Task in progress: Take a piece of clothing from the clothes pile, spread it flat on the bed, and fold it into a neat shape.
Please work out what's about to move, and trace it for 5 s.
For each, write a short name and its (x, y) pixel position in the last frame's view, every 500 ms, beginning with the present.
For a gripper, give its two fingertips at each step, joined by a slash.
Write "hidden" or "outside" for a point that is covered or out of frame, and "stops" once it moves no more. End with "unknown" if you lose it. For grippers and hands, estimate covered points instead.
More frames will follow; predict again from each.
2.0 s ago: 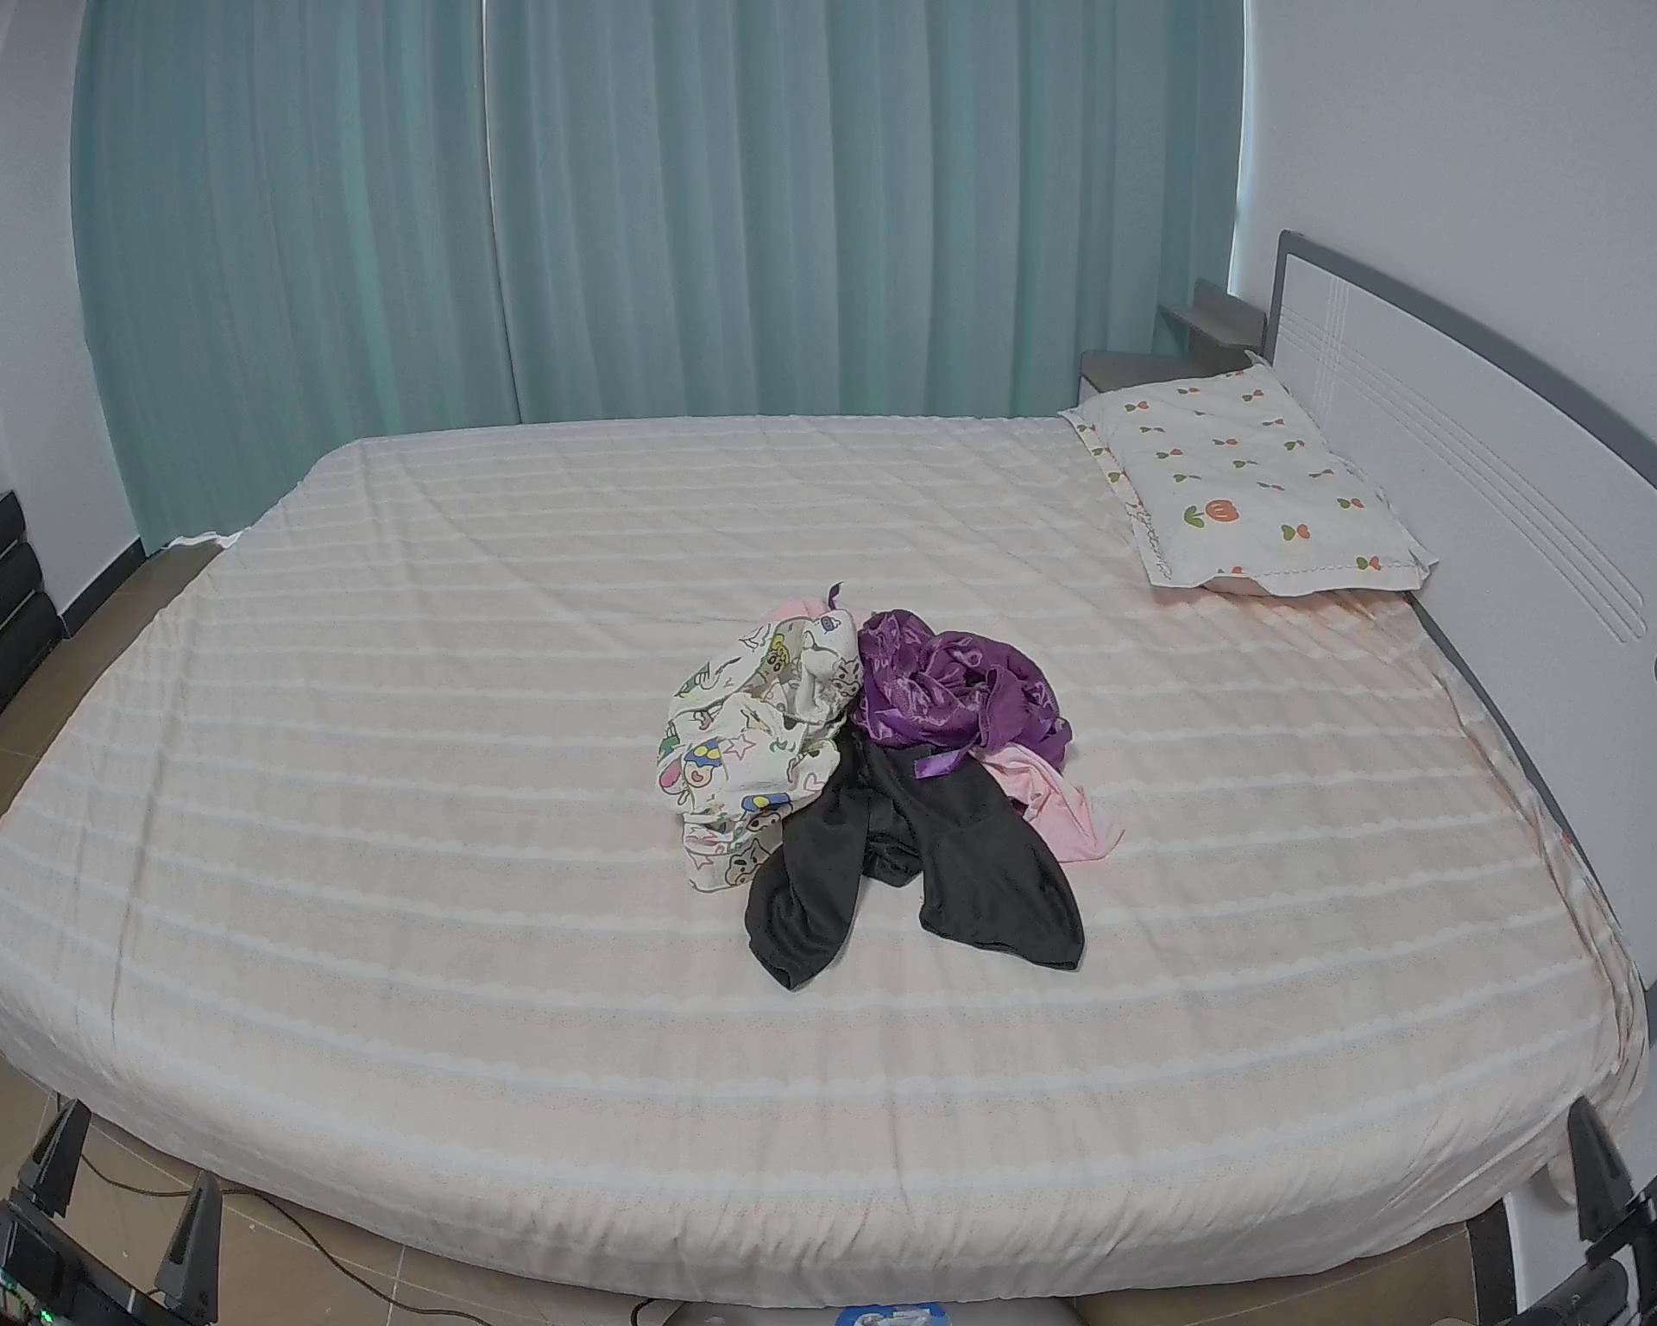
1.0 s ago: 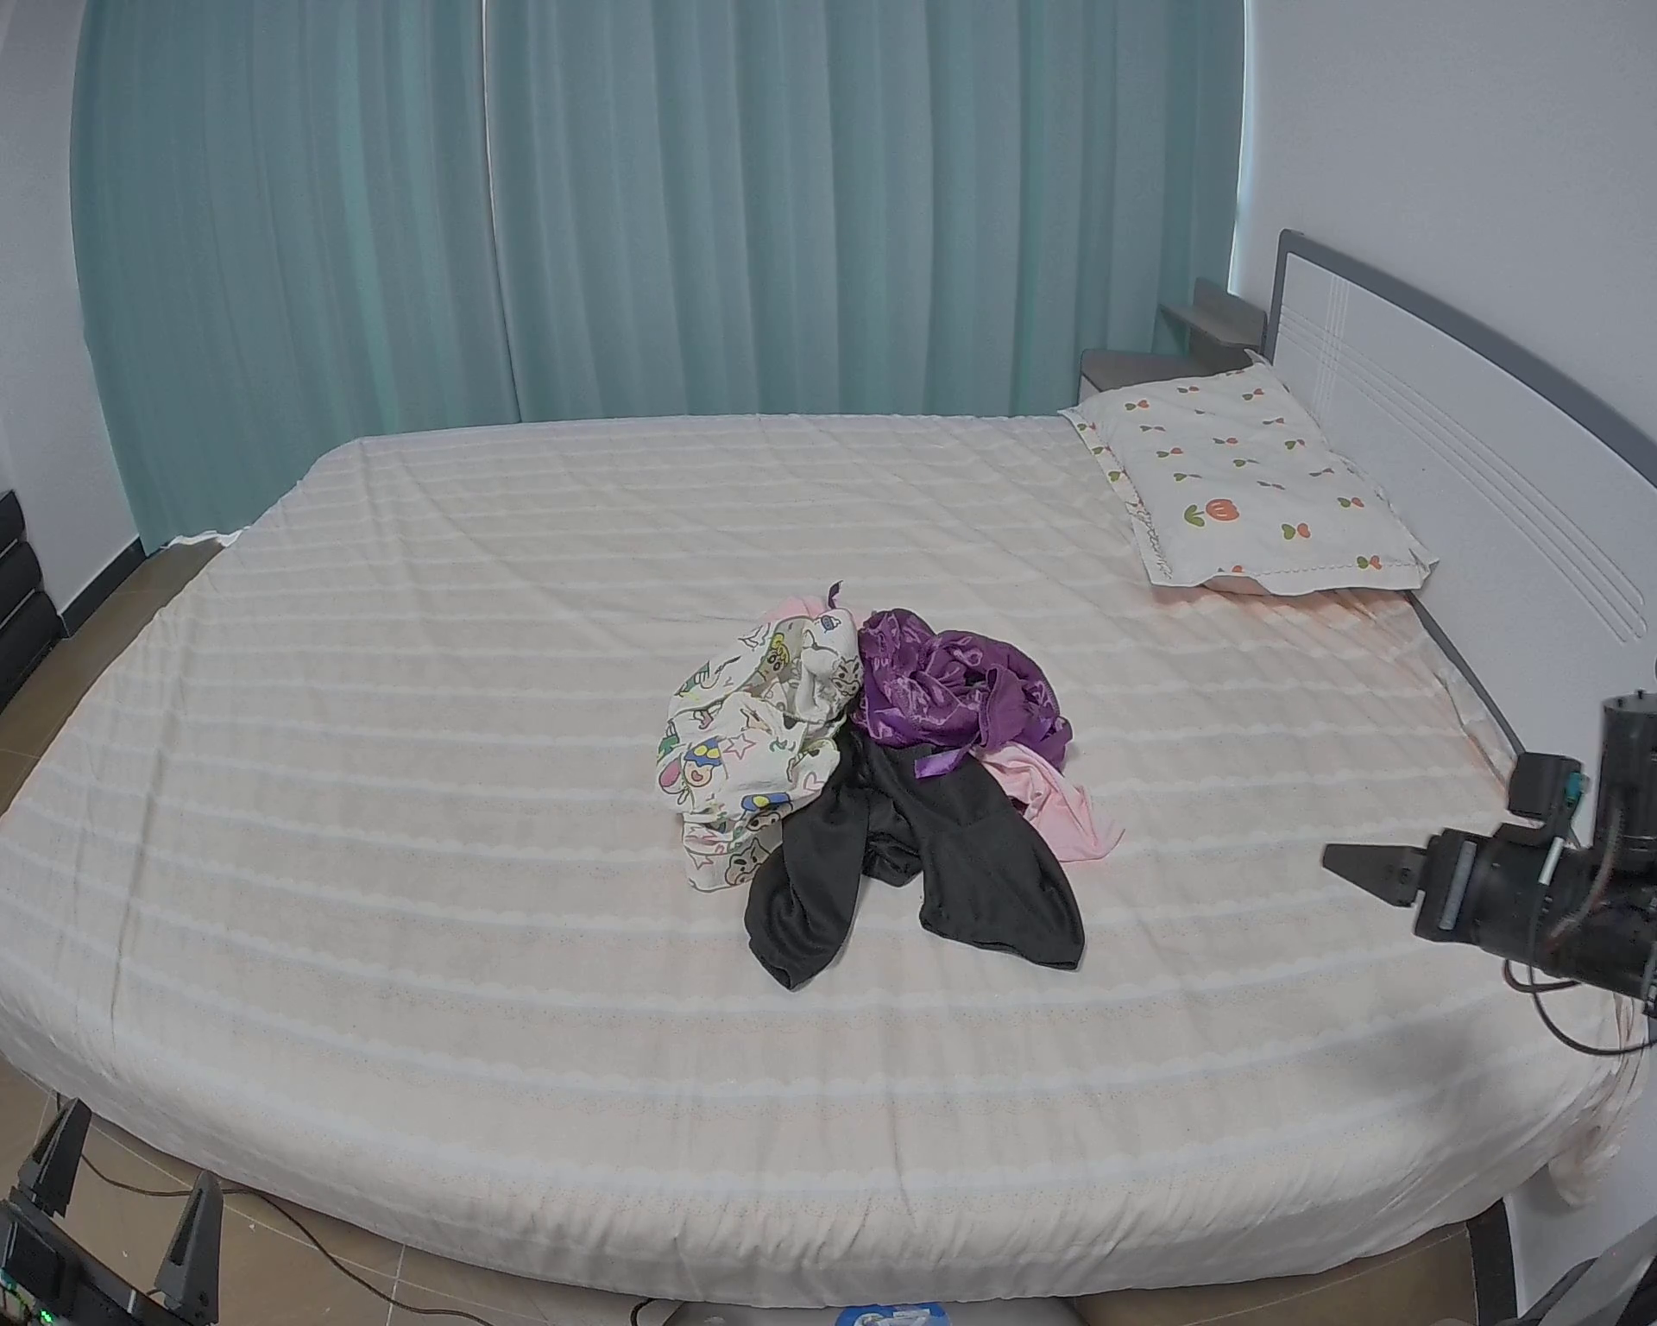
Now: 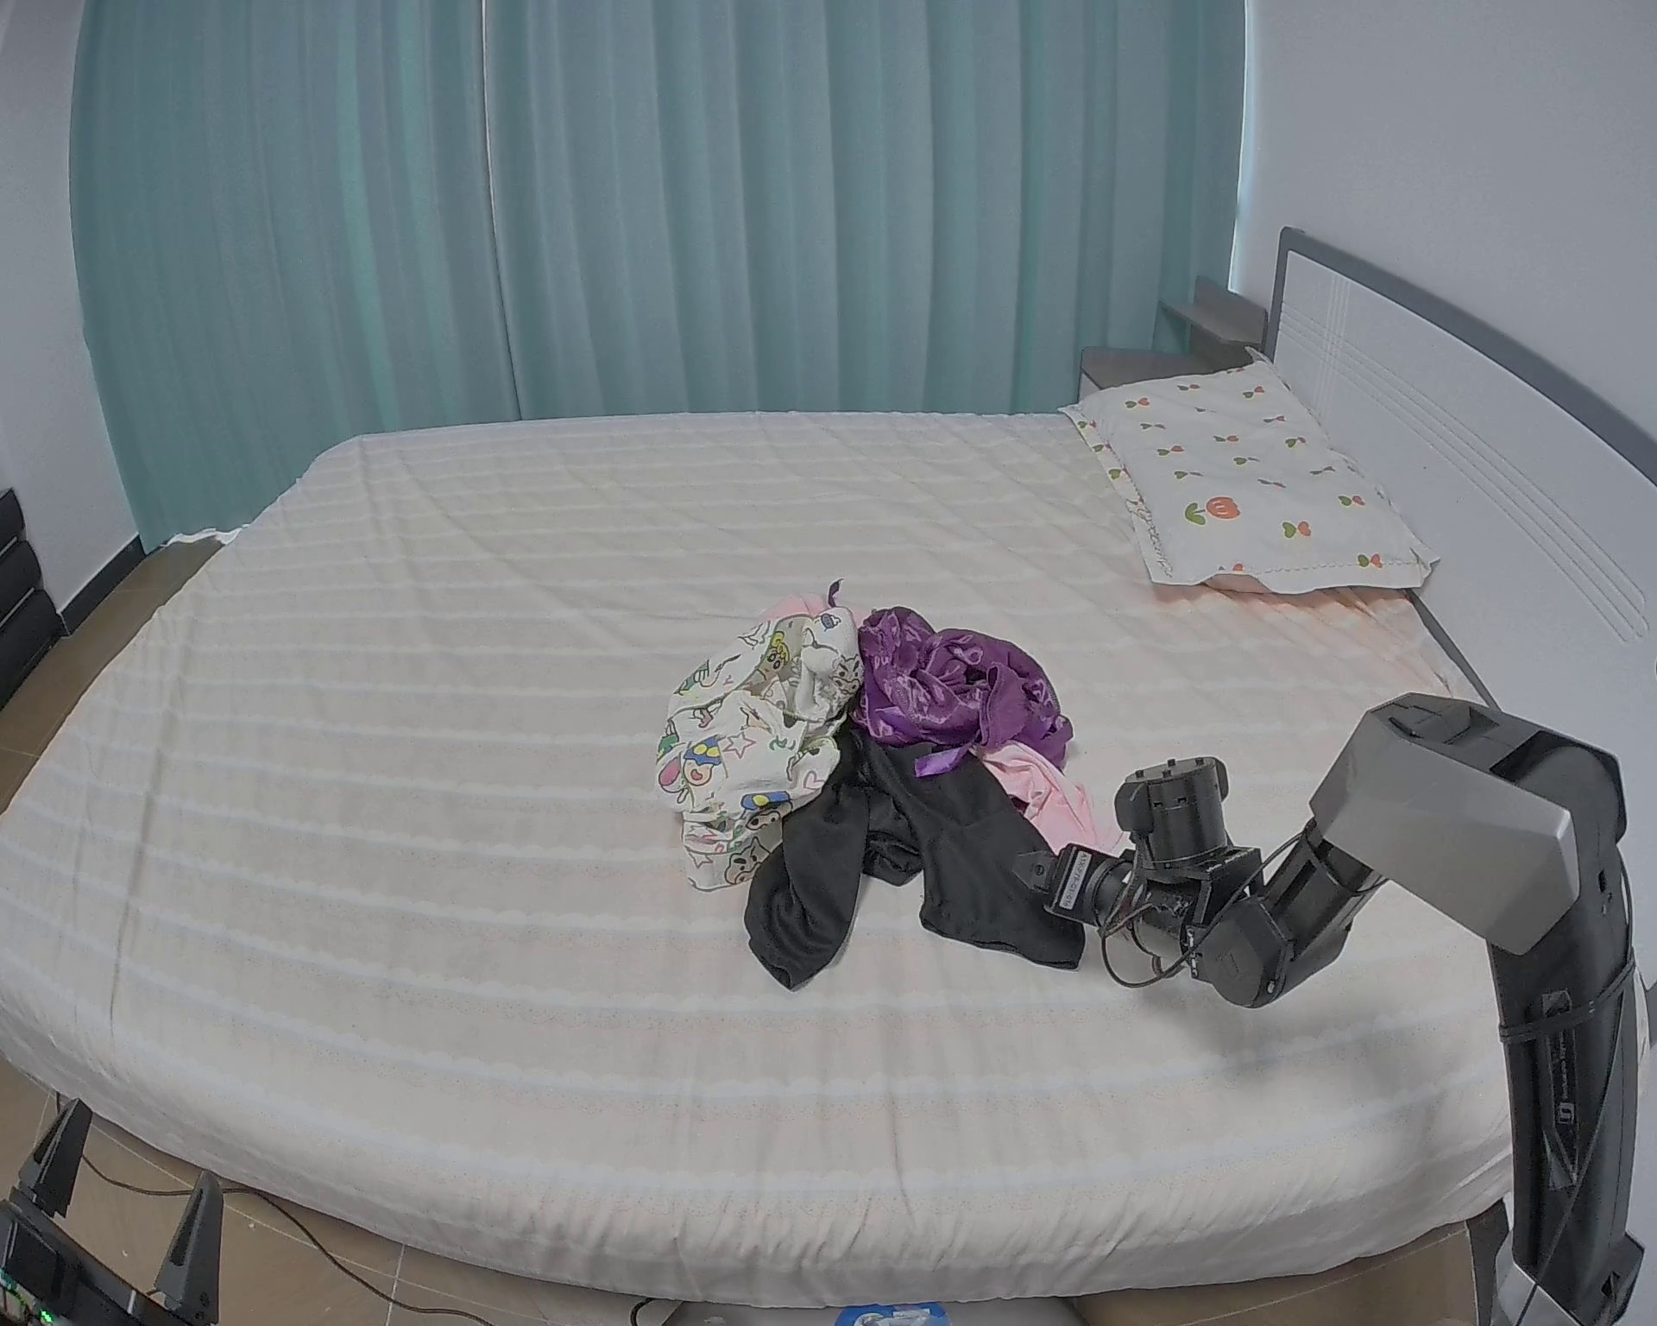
black T-shirt: (911, 855) (911, 855) (915, 856) (919, 859) (926, 862) (933, 865) (935, 868) (934, 869) (933, 870) (936, 863) (944, 851)
robot's left gripper: (85, 1105)/(208, 1176) (86, 1106)/(208, 1177) (86, 1106)/(208, 1177) (45, 1050)/(151, 1121) (179, 942)/(282, 970) (425, 898)/(547, 869) (676, 903)/(789, 860) (751, 946)/(857, 903) (764, 947)/(866, 907) (794, 943)/(800, 939) (745, 781)/(752, 775)
robot's right gripper: (1022, 858)/(1116, 890) (1006, 890)/(1056, 905) (1041, 899)/(1046, 901) (1090, 922)/(1094, 925) (1099, 922)/(1102, 925) (1104, 928)/(1108, 932) (1108, 938)/(1111, 942) (1107, 944)/(1110, 948) (1101, 945)/(1105, 948) (1092, 947)/(1095, 950) (1144, 727)/(1147, 732)

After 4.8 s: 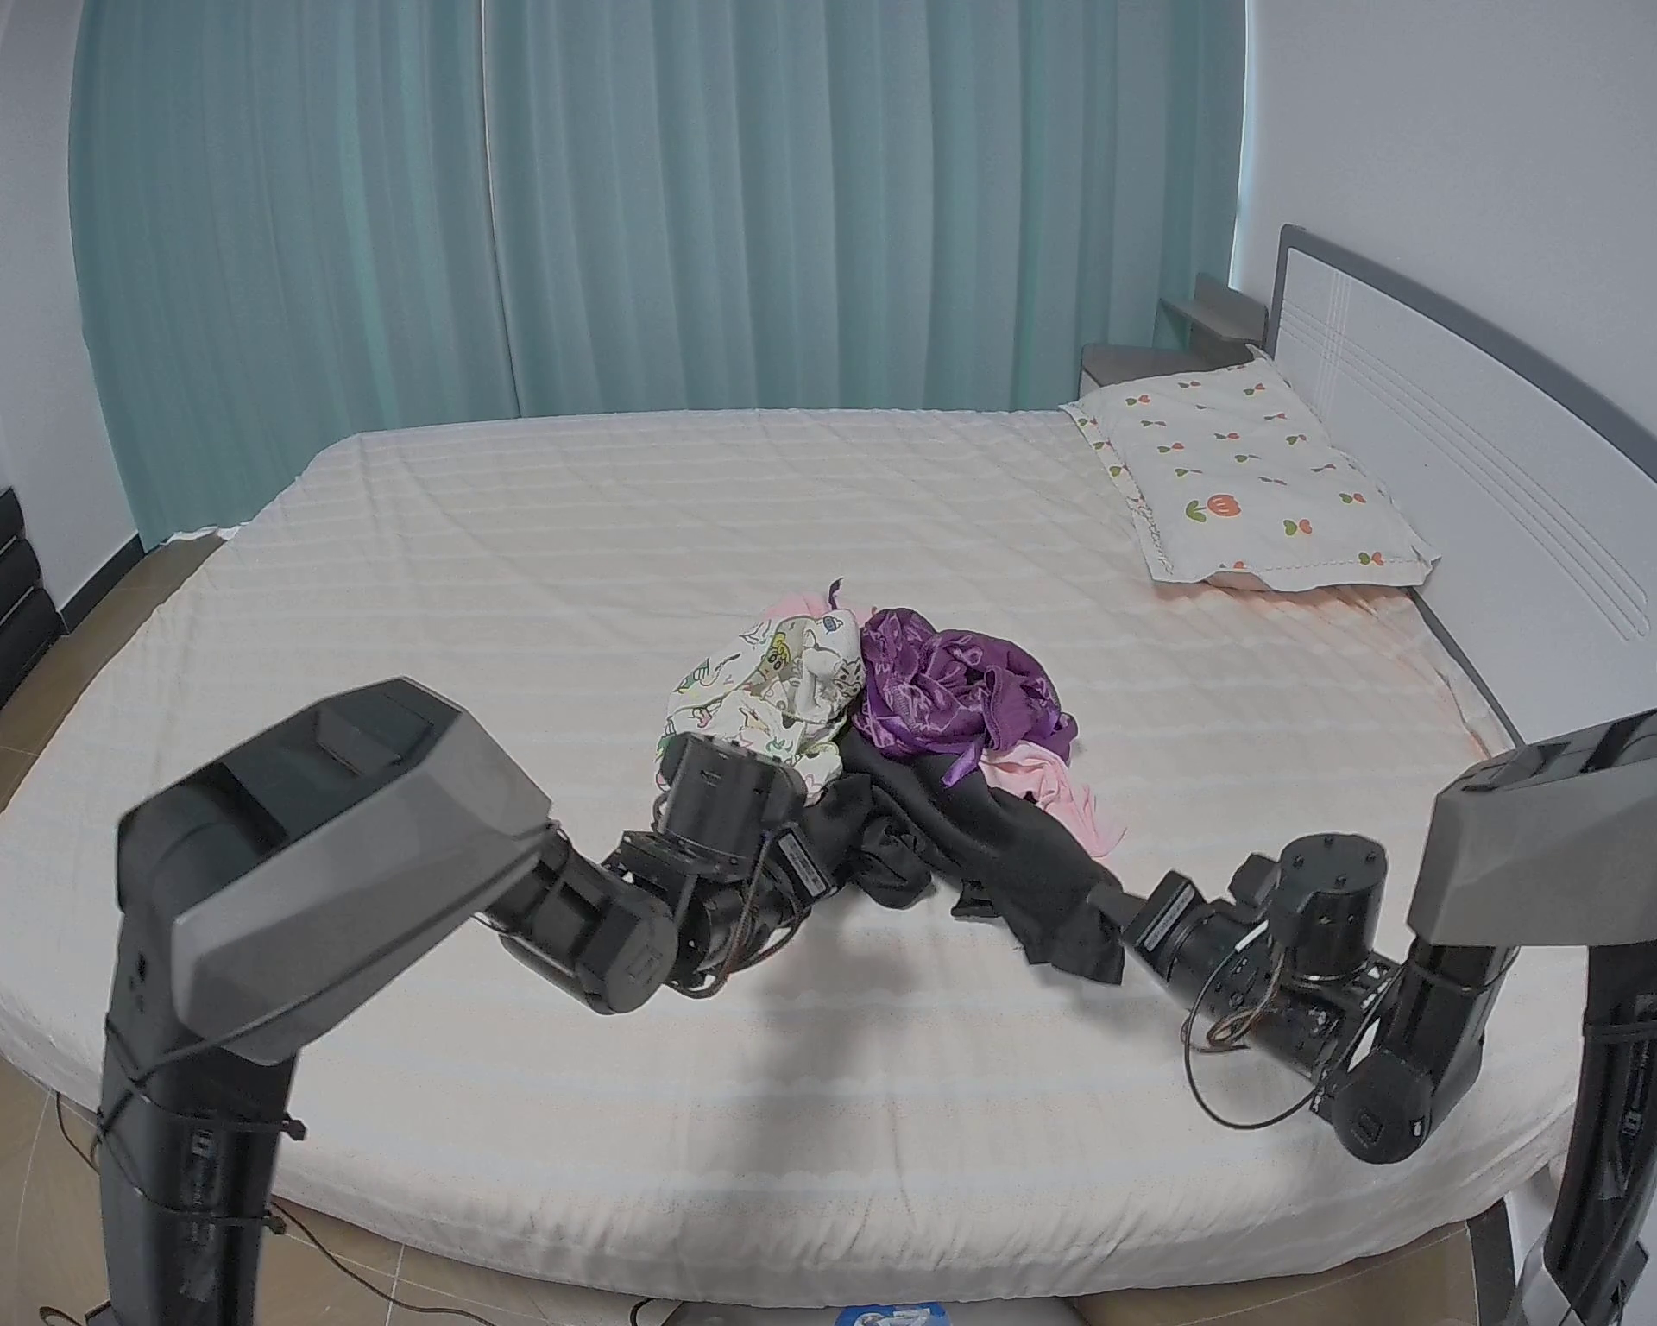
black T-shirt: (942, 852) (948, 849) (927, 872) (906, 894) (886, 917) (924, 919) (948, 920) (948, 915) (950, 912) (948, 919) (905, 911)
robot's left gripper: (779, 871)/(786, 866) (642, 610)/(648, 602) (611, 729)/(616, 721) (629, 774)/(634, 765) (616, 763)/(620, 754) (610, 771)/(614, 762) (616, 782)/(620, 774) (620, 791)/(623, 782) (609, 795)/(613, 786) (561, 751)/(564, 741) (505, 696)/(507, 686)
robot's right gripper: (1107, 859)/(1110, 863) (1197, 539)/(1199, 544) (1180, 665)/(1182, 670) (1175, 715)/(1177, 719) (1184, 699)/(1186, 704) (1186, 692)/(1188, 696) (1185, 690)/(1187, 695) (1187, 684)/(1189, 689) (1189, 675)/(1191, 680) (1177, 637)/(1179, 642) (1145, 591)/(1148, 596)

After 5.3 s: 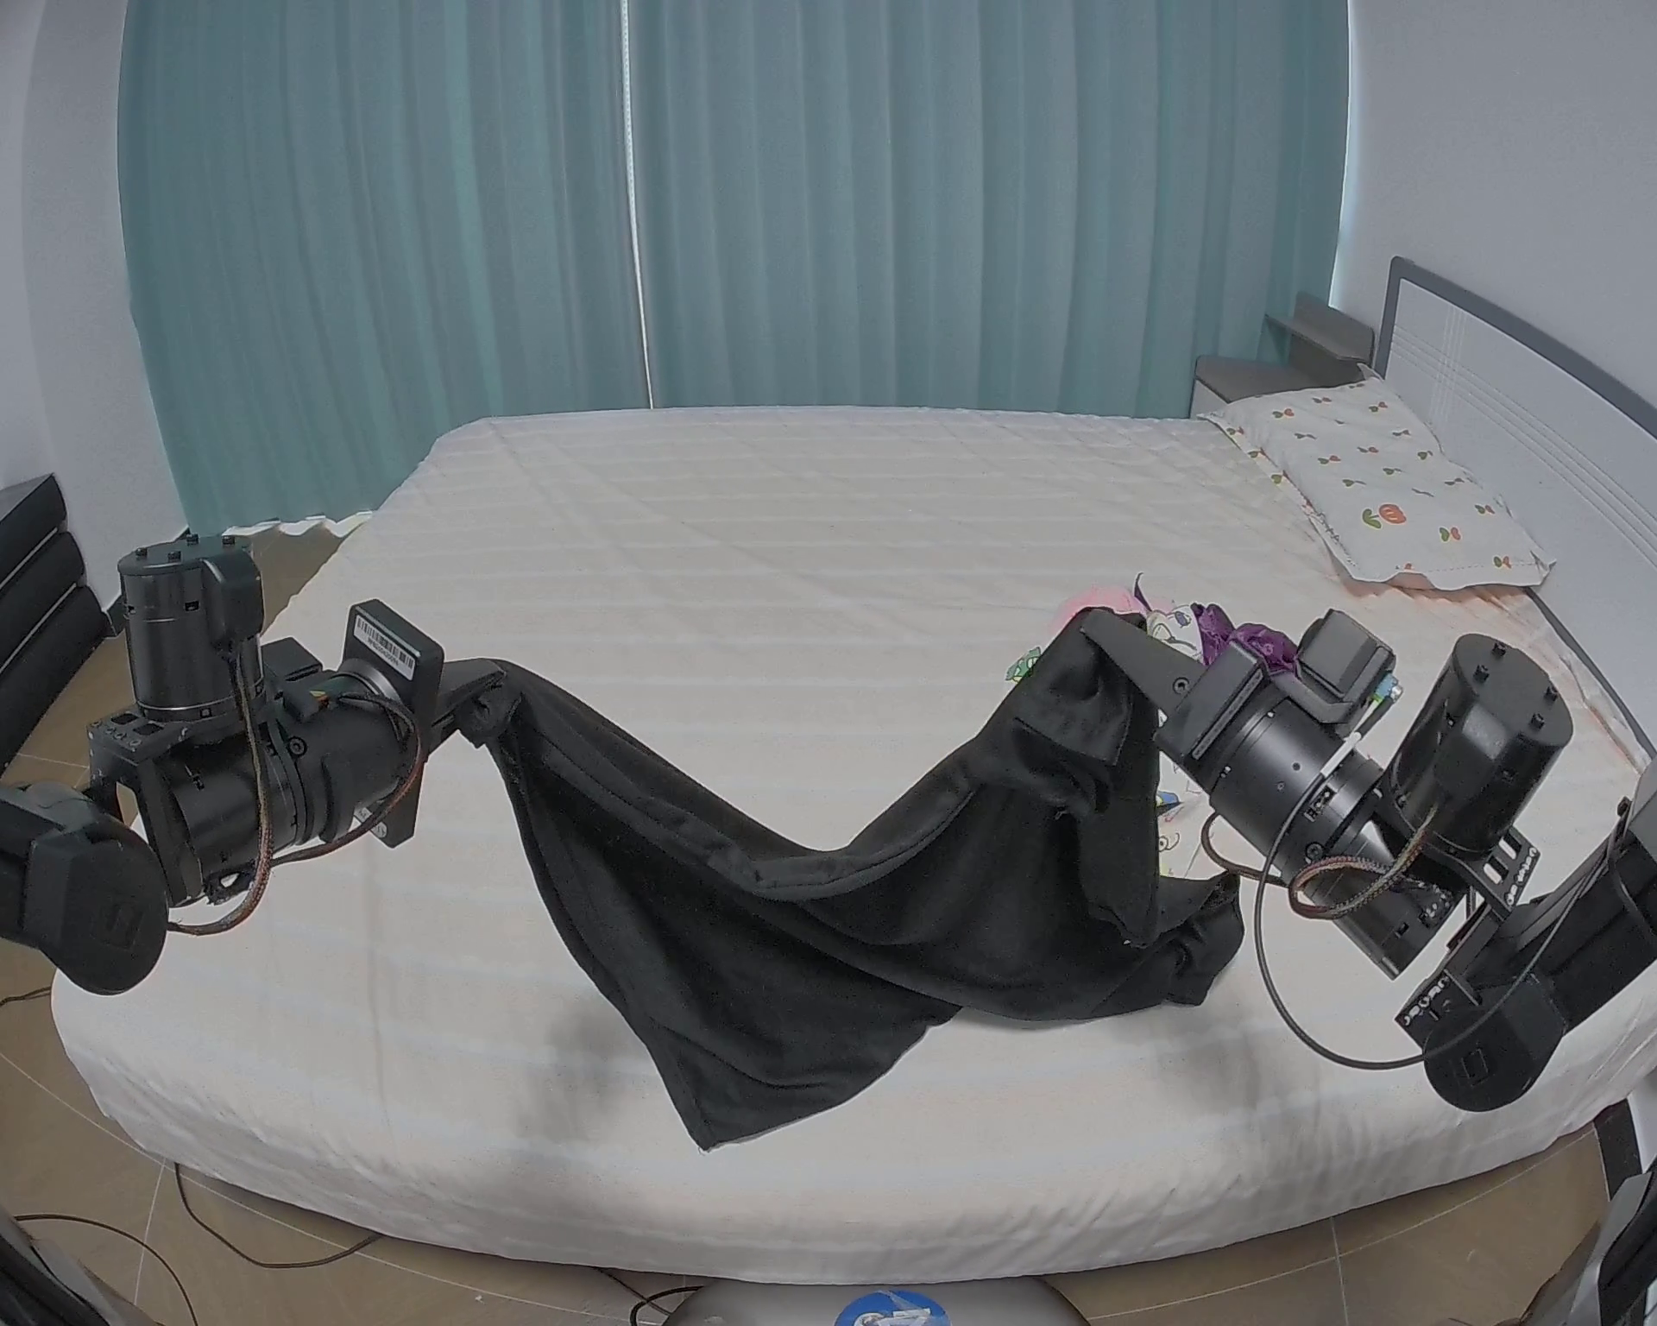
black T-shirt: (880, 906) (873, 927) (857, 868) (907, 833) (957, 799) (997, 766) (999, 738) (984, 800) (990, 876) (997, 951) (999, 982)
robot's left gripper: (499, 686)/(501, 677) (542, 699)/(545, 689) (481, 641)/(483, 630) (527, 705)/(529, 694) (515, 683)/(518, 671) (469, 548)/(471, 534) (556, 564)/(558, 552) (605, 585)/(608, 575) (656, 659)/(659, 651) (655, 779)/(703, 673) (630, 807)/(680, 700)
robot's right gripper: (1090, 615)/(1093, 619) (984, 613)/(988, 617) (1103, 523)/(1106, 529) (1134, 635)/(1138, 639) (1254, 603)/(1255, 608) (1464, 170)/(1463, 180) (1356, 238)/(1357, 245) (1271, 361)/(1274, 367) (1225, 484)/(1228, 488) (1152, 565)/(1206, 635) (1176, 571)/(1228, 643)

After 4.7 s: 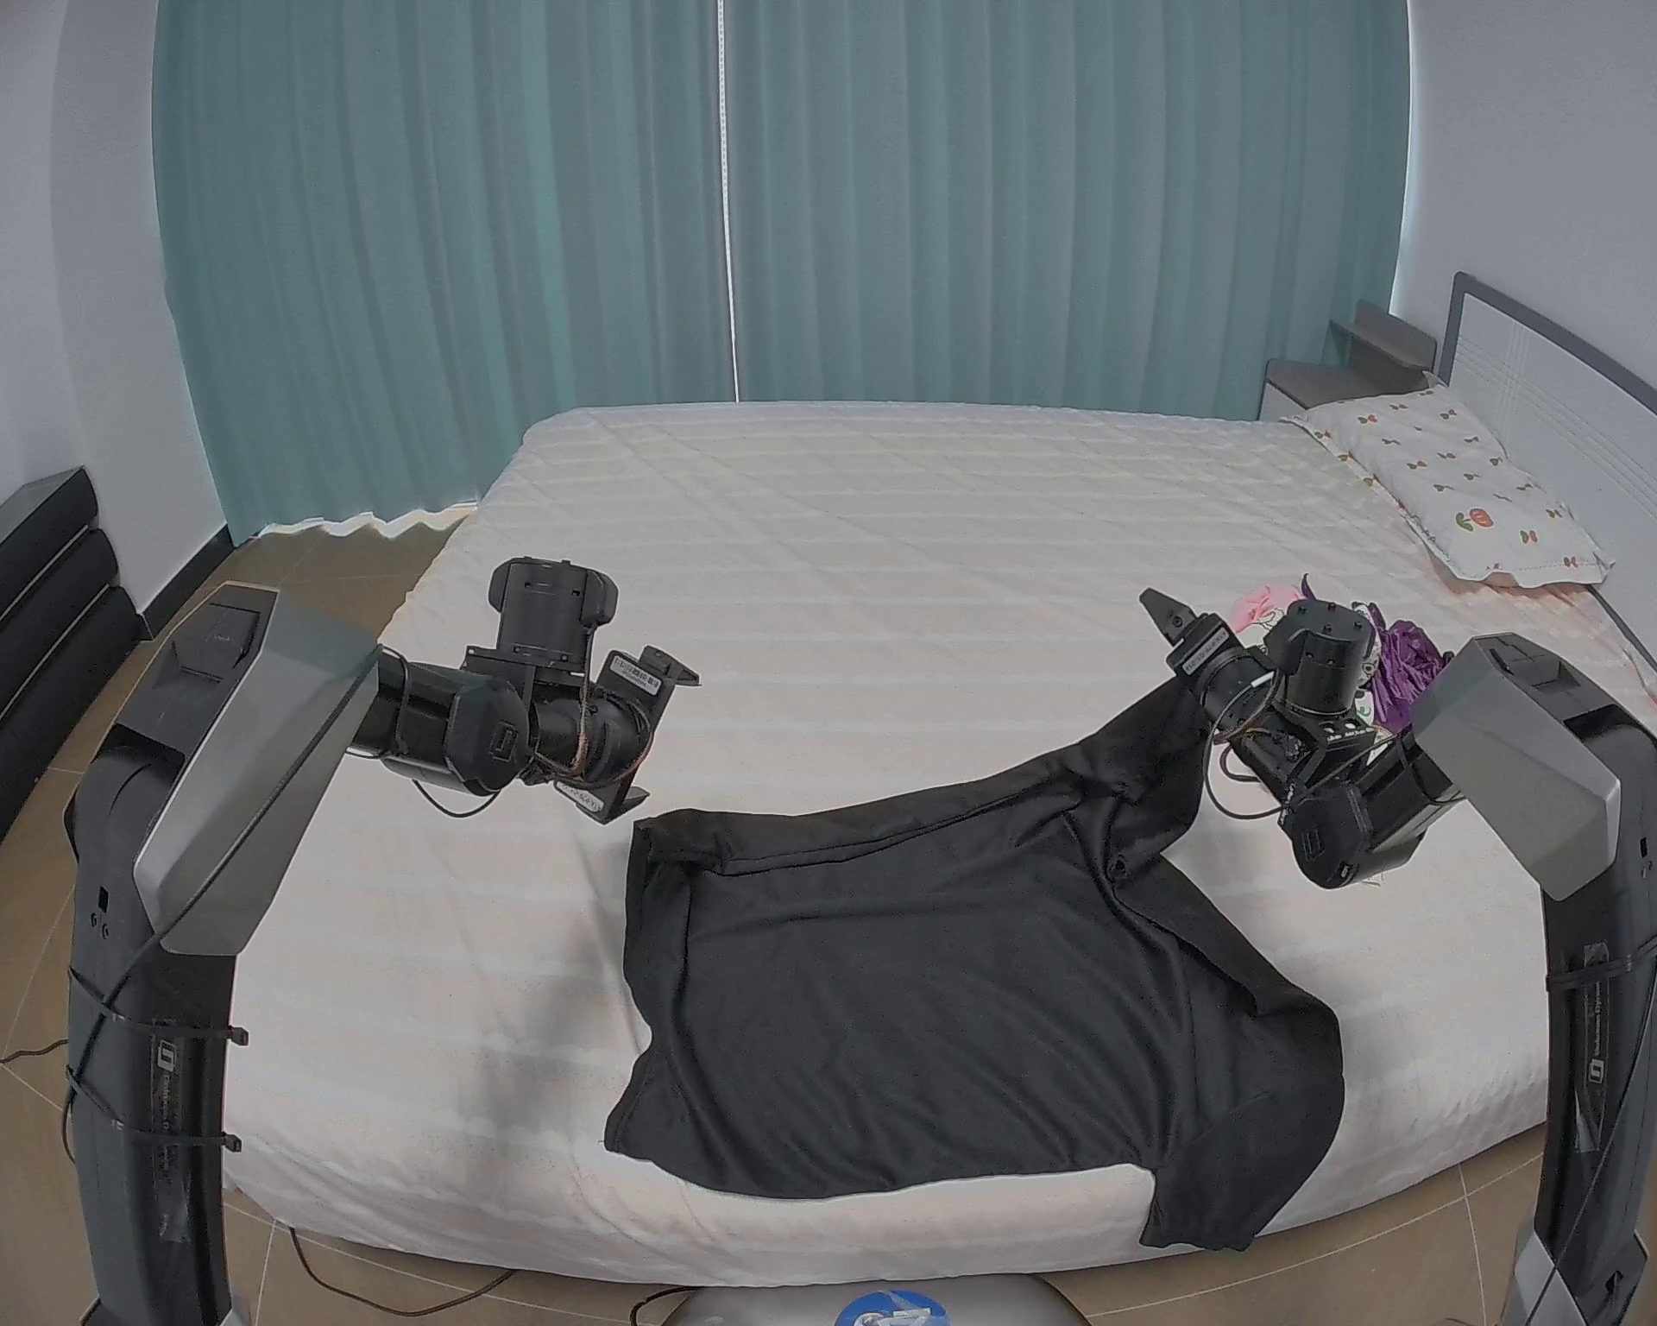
robot's left gripper: (646, 791)/(695, 685) (616, 823)/(668, 716) (589, 883)/(643, 775) (584, 922)/(633, 807) (579, 919)/(620, 799) (577, 917)/(616, 797) (571, 915)/(609, 796) (570, 920)/(609, 801) (562, 920)/(600, 802) (559, 941)/(601, 826) (566, 1009)/(635, 912)
robot's right gripper: (1157, 599)/(1212, 668) (1188, 506)/(1239, 581) (1144, 601)/(1210, 660) (1146, 699)/(1213, 752) (1124, 781)/(1199, 826) (1126, 791)/(1188, 858) (1170, 827)/(1173, 831) (1244, 750)/(1247, 754) (1250, 723)/(1289, 769) (1255, 755)/(1315, 810) (1275, 827)/(1337, 887)

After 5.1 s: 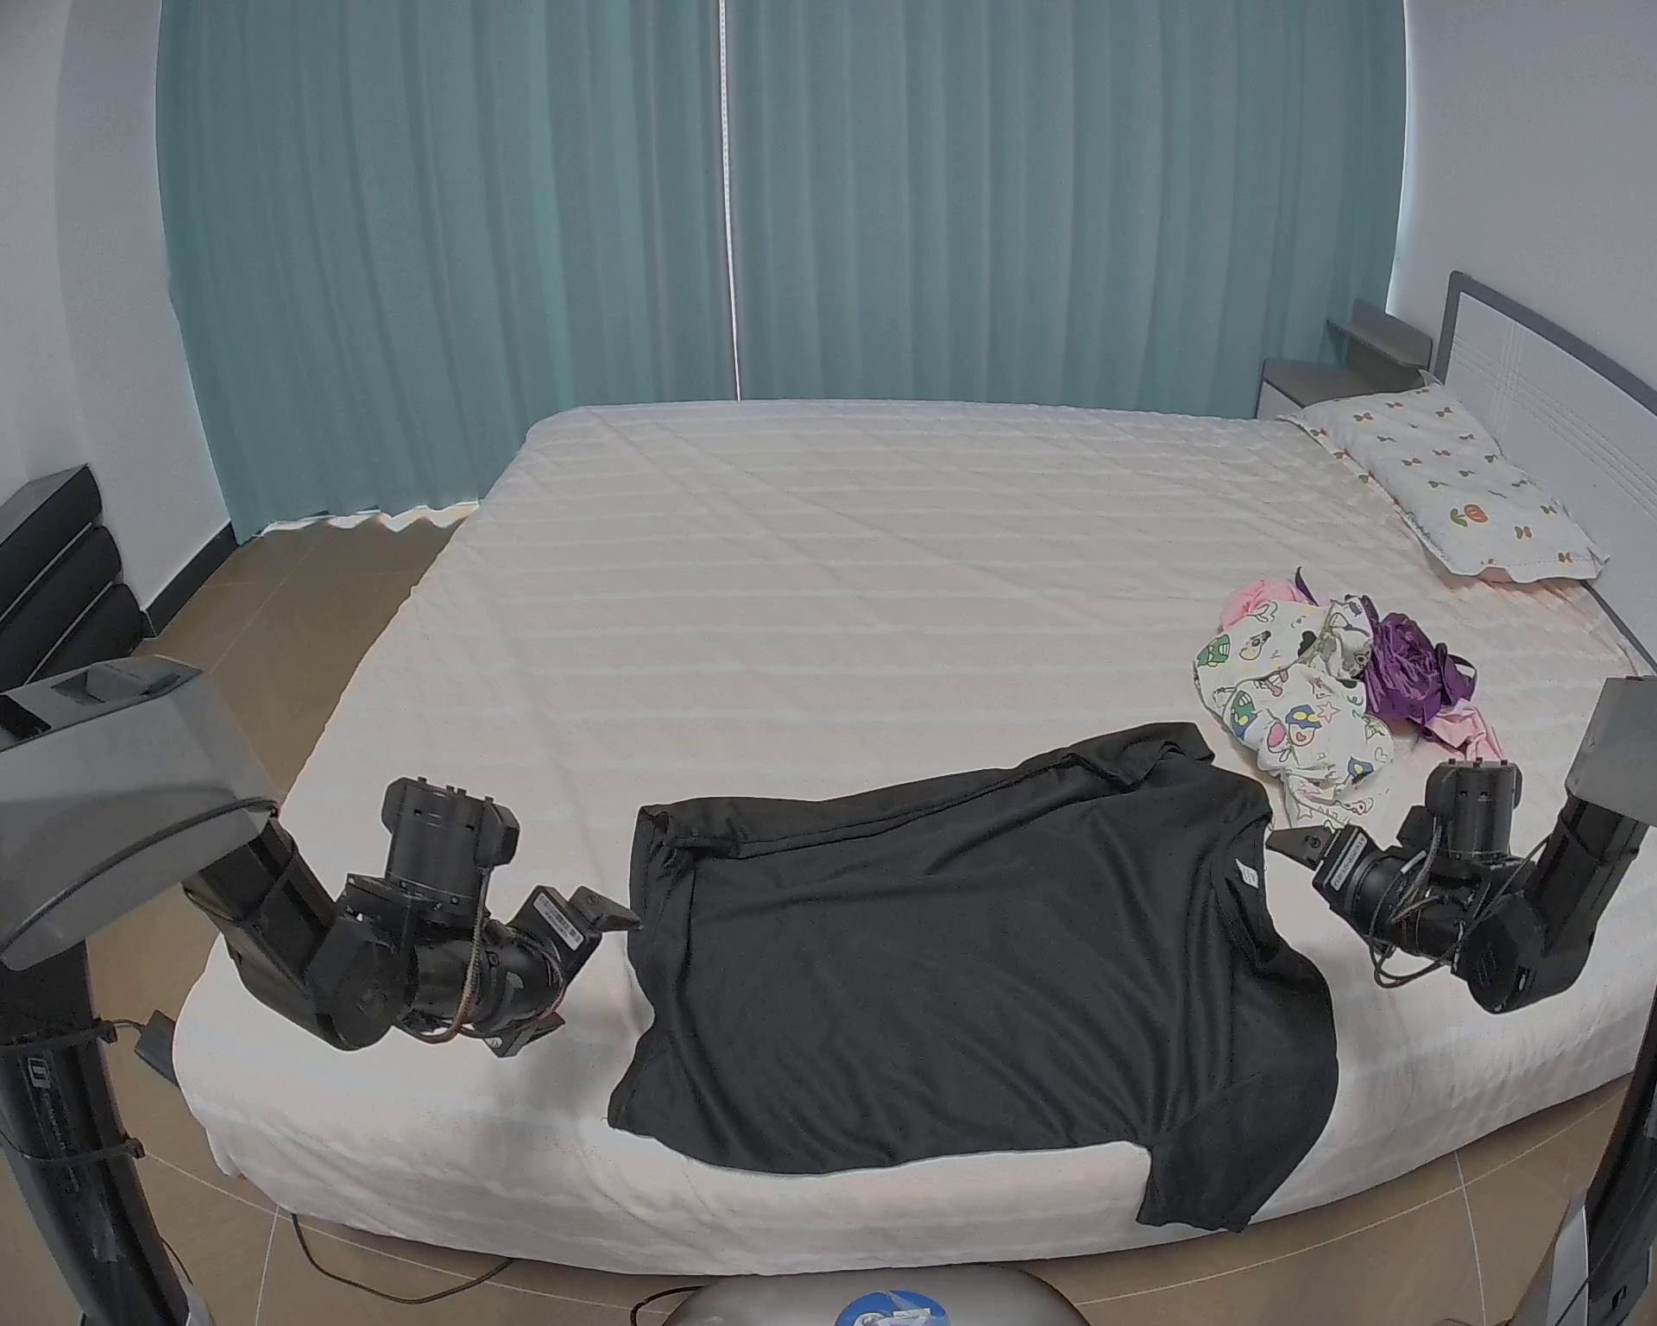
black T-shirt: (1004, 963) (1002, 948) (1002, 948) (1000, 948) (988, 951) (978, 954) (975, 957) (973, 958) (973, 958) (973, 958) (976, 981)
robot's left gripper: (564, 1021)/(640, 931) (572, 1067)/(673, 1008) (585, 1080)/(682, 1029) (630, 1070)/(636, 1067) (570, 1110)/(576, 1108) (527, 1129)/(533, 1128) (516, 1097)/(624, 1048) (573, 1049)/(654, 959) (569, 1029)/(644, 934) stops
robot's right gripper: (1272, 841)/(1331, 904) (1262, 890)/(1312, 963) (1259, 892)/(1310, 965) (1262, 890)/(1312, 962) (1265, 893)/(1314, 965) (1265, 904)/(1316, 976) (1260, 957)/(1327, 1007) (1289, 943)/(1357, 986) (1252, 868)/(1315, 915) (1238, 860)/(1298, 905) (1237, 872)/(1295, 918)

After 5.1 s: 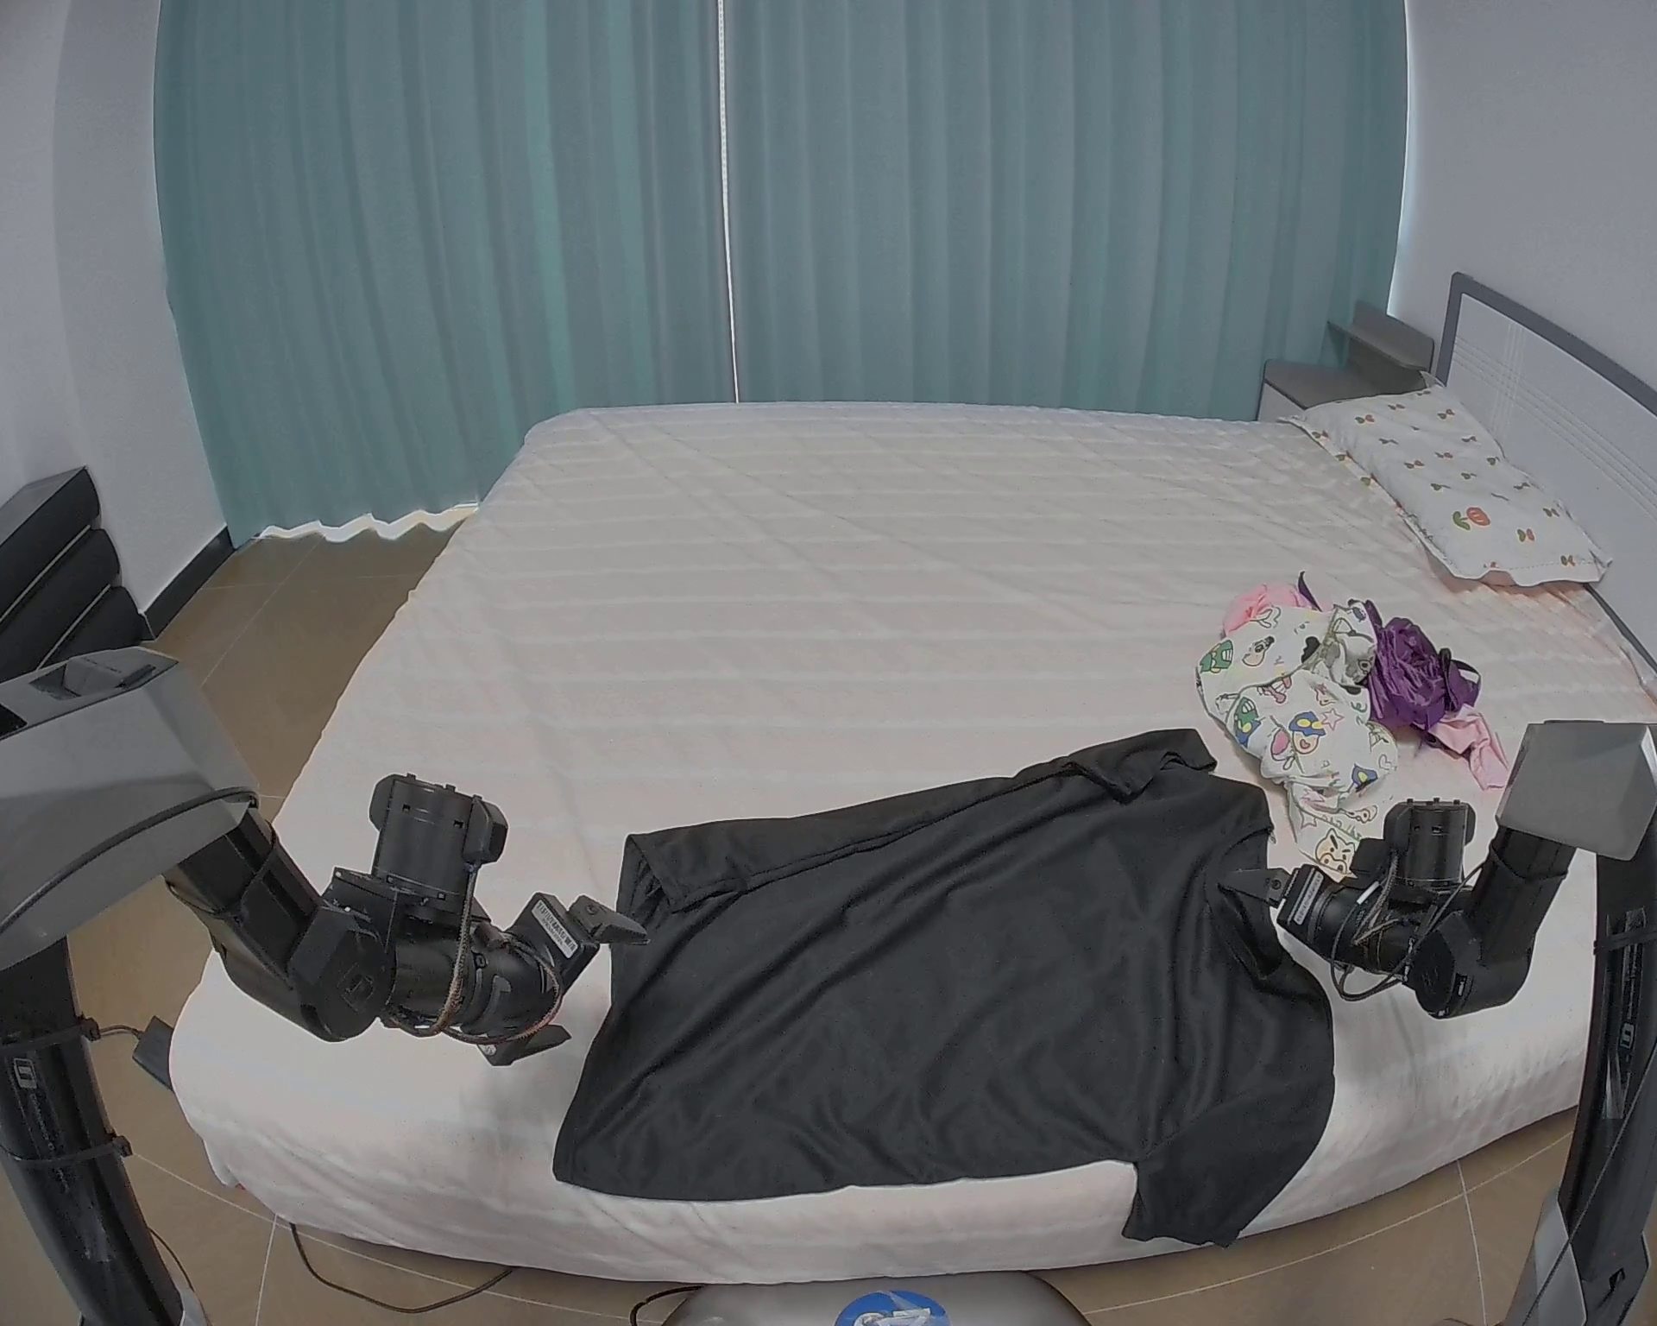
robot's left gripper: (570, 1031)/(644, 937) (568, 1033)/(643, 940) (567, 1033)/(642, 940) (563, 1023)/(636, 929) (579, 946)/(646, 847) (614, 876)/(683, 789) (640, 902)/(717, 828) (670, 889)/(701, 862) (652, 797)/(656, 792) (626, 792)/(631, 785) (584, 826)/(637, 741)
robot's right gripper: (1236, 876)/(1295, 922) (1248, 936)/(1279, 955) (1297, 942)/(1301, 945) (1315, 930)/(1348, 952) (1304, 865)/(1351, 926) (1291, 855)/(1339, 917) (1285, 859)/(1333, 920) (1284, 858)/(1332, 919) (1285, 857)/(1333, 919) (1285, 854)/(1333, 915) (1300, 806)/(1338, 875)

